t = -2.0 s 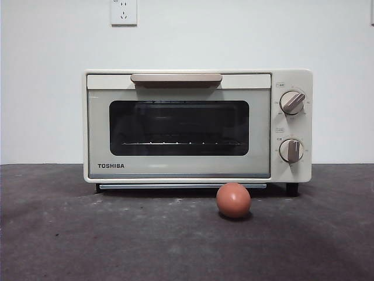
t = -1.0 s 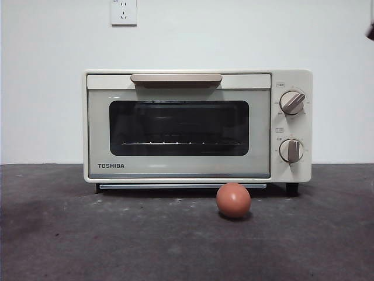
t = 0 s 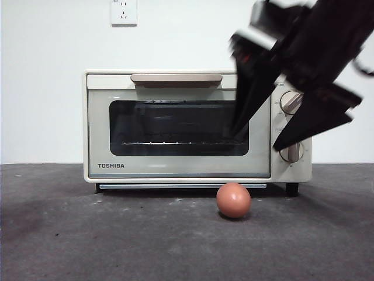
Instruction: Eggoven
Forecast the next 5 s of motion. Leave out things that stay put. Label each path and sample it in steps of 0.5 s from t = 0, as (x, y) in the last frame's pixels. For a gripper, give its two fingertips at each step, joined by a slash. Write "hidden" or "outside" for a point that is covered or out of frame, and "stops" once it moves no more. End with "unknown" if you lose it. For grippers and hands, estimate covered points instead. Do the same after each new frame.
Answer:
brown egg: (234, 200) (234, 200) (234, 199) (244, 165) (276, 26) hidden hidden hidden hidden (310, 0) (264, 34)
oven door with glass window: (179, 126) (179, 126) (179, 126) (179, 126) (179, 126) (179, 126) (179, 126) (178, 134) (176, 154) (174, 183) (174, 190)
left gripper: outside outside outside outside (109, 42)/(112, 37) (155, 67)/(157, 62) (167, 76)/(170, 72) (181, 89)/(185, 84) (194, 121)/(199, 116) (205, 100)/(211, 94) (154, 29)/(160, 23)
right gripper: (233, 135)/(276, 149) (206, 181)/(248, 188) (211, 209)/(250, 211) (221, 175)/(258, 177) (247, 30)/(280, 48) outside outside outside outside (283, 0)/(313, 9) (237, 37)/(268, 51)

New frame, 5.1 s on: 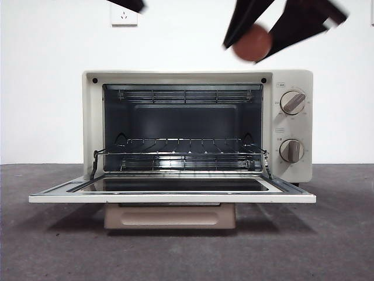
brown egg: (252, 43) (232, 107) (230, 134) (227, 136) (229, 138) (229, 138) (229, 138) (229, 138) (229, 138) (231, 135) (228, 132)
oven door with glass window: (174, 190) (174, 190) (174, 190) (174, 190) (174, 190) (174, 190) (174, 190) (174, 190) (174, 189) (176, 182) (178, 154)
left gripper: (140, 13)/(146, 7) (55, 38)/(60, 32) (29, 64)/(35, 58) (31, 63)/(36, 56) (31, 63)/(36, 56) (32, 76)/(37, 69) (39, 143)/(44, 138) (54, 189)/(59, 183) (66, 211)/(71, 206) (73, 205)/(77, 199) (87, 168)/(90, 163)
right gripper: (226, 47)/(256, 62) (211, 111)/(244, 117) (211, 137)/(244, 141) (207, 138)/(240, 142) (206, 129)/(242, 135) (225, 78)/(255, 90) (254, 1)/(286, 22) outside outside outside outside

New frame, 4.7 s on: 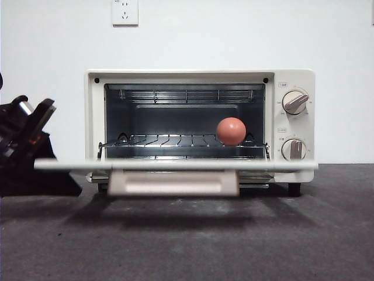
brown egg: (231, 132) (226, 132) (223, 132) stops
oven door with glass window: (177, 172) (178, 146) (179, 126) stops
left gripper: (78, 196)/(82, 190) (92, 156)/(94, 151) (102, 119)/(103, 115) (89, 93)/(91, 88) (45, 56)/(49, 50) (14, 30)/(19, 24) (11, 28)/(15, 21) (11, 28)/(16, 21) outside outside outside
right gripper: outside outside outside outside (332, 1)/(347, 13) (288, 43)/(294, 50) (278, 45)/(282, 52) (276, 40)/(280, 47) stops

